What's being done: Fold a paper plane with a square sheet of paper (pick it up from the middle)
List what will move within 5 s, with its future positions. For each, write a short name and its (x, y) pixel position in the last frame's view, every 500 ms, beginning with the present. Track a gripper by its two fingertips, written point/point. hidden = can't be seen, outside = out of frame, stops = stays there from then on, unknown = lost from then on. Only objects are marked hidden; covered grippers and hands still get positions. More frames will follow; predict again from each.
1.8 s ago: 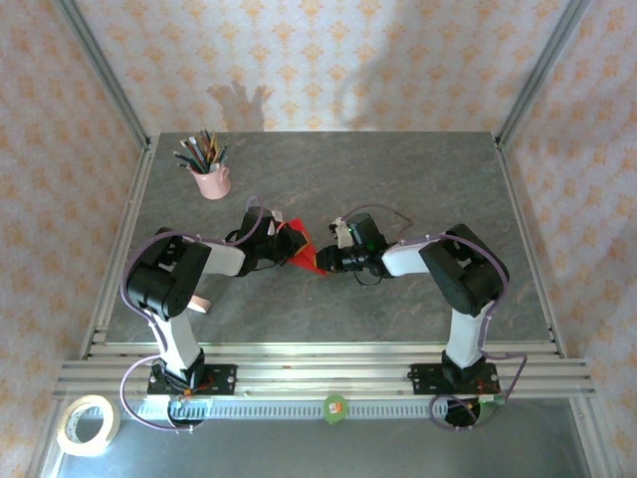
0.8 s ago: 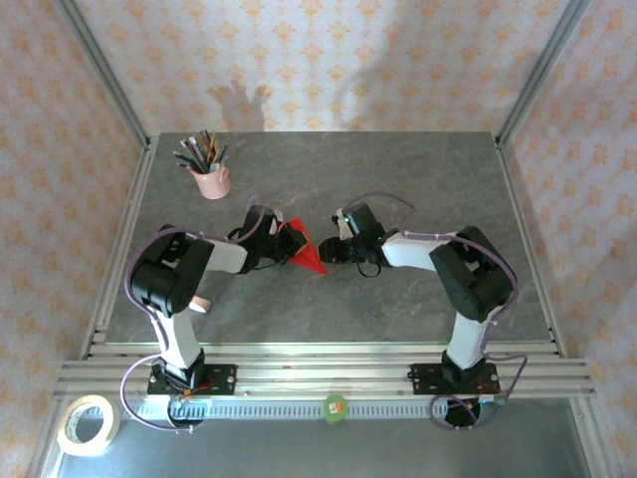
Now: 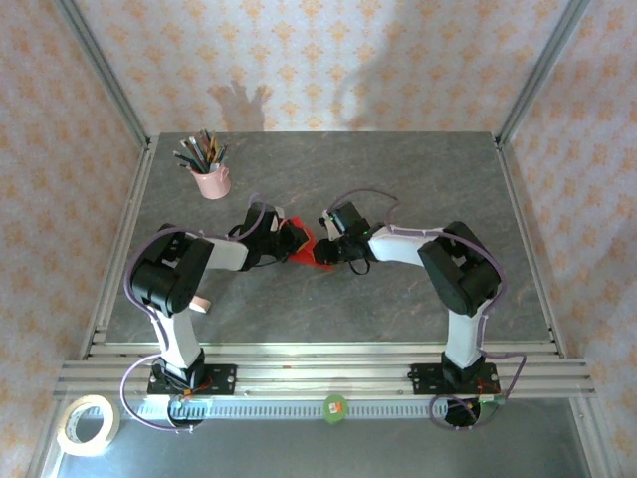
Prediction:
red folded paper: (303, 244) (303, 241) (303, 241) (303, 241) (317, 233) (318, 232) (315, 237) (303, 250) stops
robot's left gripper: (308, 240)/(309, 239) (307, 241)/(309, 240) (308, 240)/(309, 238) (307, 238)/(309, 236) (307, 239)/(309, 237) (297, 236)/(301, 231) (269, 244)/(287, 226) (257, 254)/(276, 236) (263, 261)/(282, 246) (270, 259)/(281, 249) (285, 264)/(291, 257)
robot's right gripper: (316, 258)/(324, 256) (317, 257)/(324, 256) (315, 256)/(324, 255) (312, 251)/(321, 249) (313, 254)/(321, 252) (318, 239)/(327, 238) (314, 237)/(322, 237) (300, 245)/(308, 245) (305, 250)/(311, 252) (309, 256)/(314, 258) (313, 258)/(318, 260)

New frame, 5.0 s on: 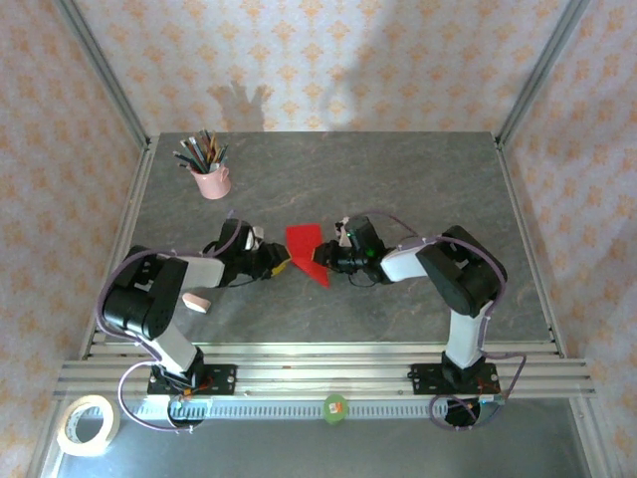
robot's left gripper: (285, 265)/(291, 258) (293, 257)/(297, 252) (299, 258)/(302, 253) (300, 256)/(302, 254) (298, 249)/(298, 249) (293, 242)/(293, 242) (294, 245)/(294, 244) (294, 245)/(294, 244) (294, 246)/(295, 244) (274, 229)/(278, 221) (289, 236)/(293, 231)
robot's right gripper: (313, 258)/(318, 260) (315, 259)/(319, 261) (315, 260)/(320, 261) (318, 254)/(324, 255) (324, 247)/(333, 246) (308, 261)/(319, 255) (308, 266)/(319, 259) (310, 267)/(319, 262) (314, 264)/(317, 263) (314, 265)/(314, 265) (308, 266)/(308, 266)

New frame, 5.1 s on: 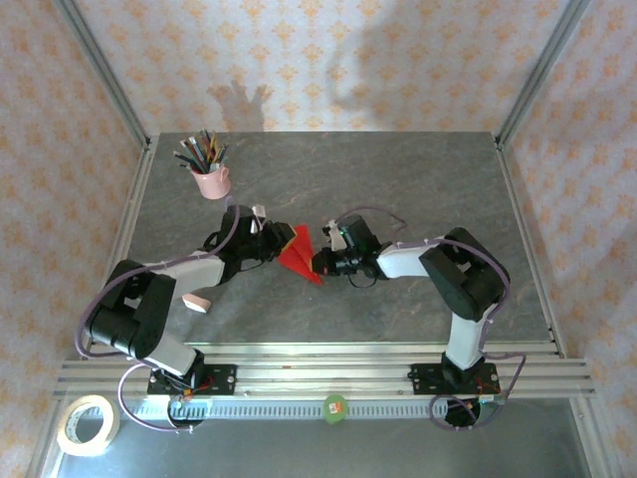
robot's left gripper: (292, 238)/(295, 233) (307, 252)/(309, 248) (312, 251)/(315, 248) (315, 252)/(317, 249) (315, 253)/(317, 250) (314, 252)/(317, 249) (314, 252)/(316, 249) (314, 252)/(316, 249) (313, 253)/(315, 251) (313, 252)/(315, 250) (313, 244)/(315, 242)
robot's right gripper: (311, 267)/(311, 267) (314, 272)/(314, 272) (315, 272)/(316, 272) (314, 271)/(317, 272) (321, 269)/(328, 271) stops

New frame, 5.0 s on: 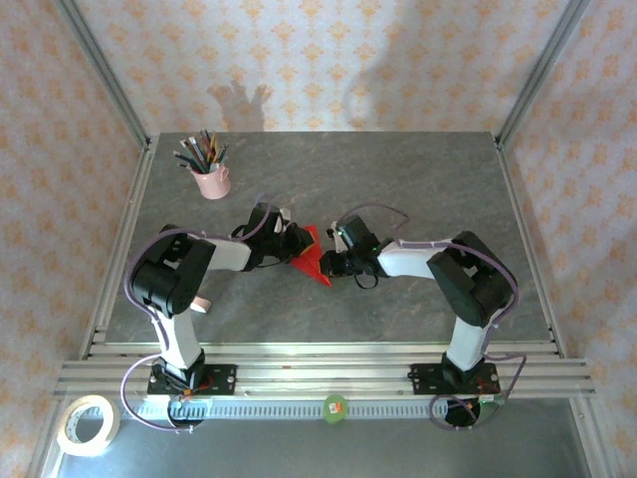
robot's left gripper: (313, 244)/(315, 242) (313, 244)/(315, 242) (313, 250)/(315, 248) (313, 250)/(315, 248) (313, 250)/(315, 248) (313, 250)/(315, 248) (313, 248)/(316, 246) (316, 252)/(318, 250) (322, 250)/(323, 248) stops
robot's right gripper: (322, 269)/(326, 268) (322, 269)/(326, 268) (321, 268)/(327, 268) (323, 263)/(330, 263) (321, 271)/(325, 271) (322, 276)/(325, 277) (323, 277)/(325, 277) (323, 277)/(325, 277) (323, 277)/(325, 277) (322, 277)/(326, 278) (327, 281)/(329, 281)

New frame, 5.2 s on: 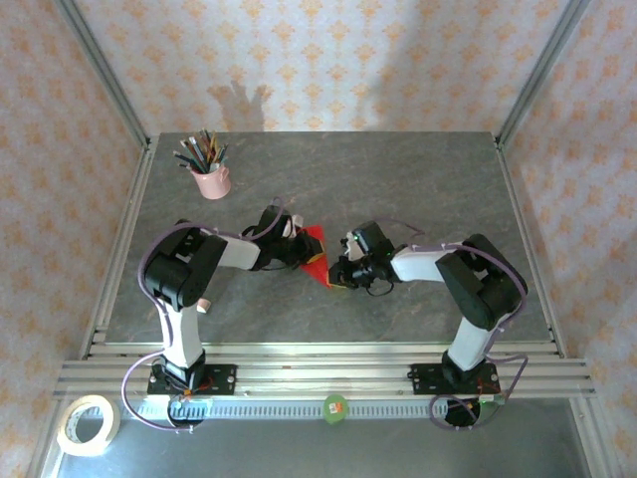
robot's left gripper: (322, 253)/(324, 251) (322, 251)/(324, 249) (322, 250)/(324, 248) (323, 251)/(324, 250) (324, 251)/(325, 251) (326, 253)/(328, 252) (325, 253)/(326, 252) (328, 251)/(329, 250) (329, 250)/(330, 248) (330, 247)/(332, 245) (325, 240)/(327, 238)
robot's right gripper: (328, 282)/(330, 283) (329, 282)/(331, 282) (329, 282)/(331, 282) (329, 282)/(331, 282) (329, 282)/(330, 282) (329, 282)/(331, 282) (335, 272)/(343, 274) (328, 264)/(329, 264) (328, 266)/(329, 267) stops

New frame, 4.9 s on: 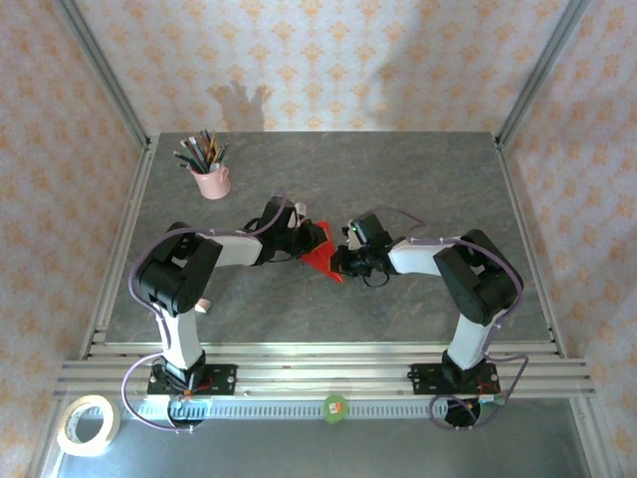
robot's left gripper: (325, 241)/(328, 239) (324, 246)/(325, 245) (322, 246)/(324, 245) (321, 244)/(323, 243) (321, 244)/(322, 244) (321, 244)/(322, 244) (321, 244)/(323, 243) (310, 236)/(314, 234) (303, 225)/(307, 223) (282, 209)/(288, 206) (269, 223)/(285, 213)
robot's right gripper: (331, 268)/(332, 269) (331, 269)/(332, 269) (328, 261)/(329, 261) (327, 259)/(327, 259) (342, 278)/(342, 278) (334, 259)/(334, 259) (333, 263)/(334, 263) (335, 264)/(335, 264) (336, 262)/(336, 262) (338, 261)/(341, 261) (333, 234)/(344, 237)

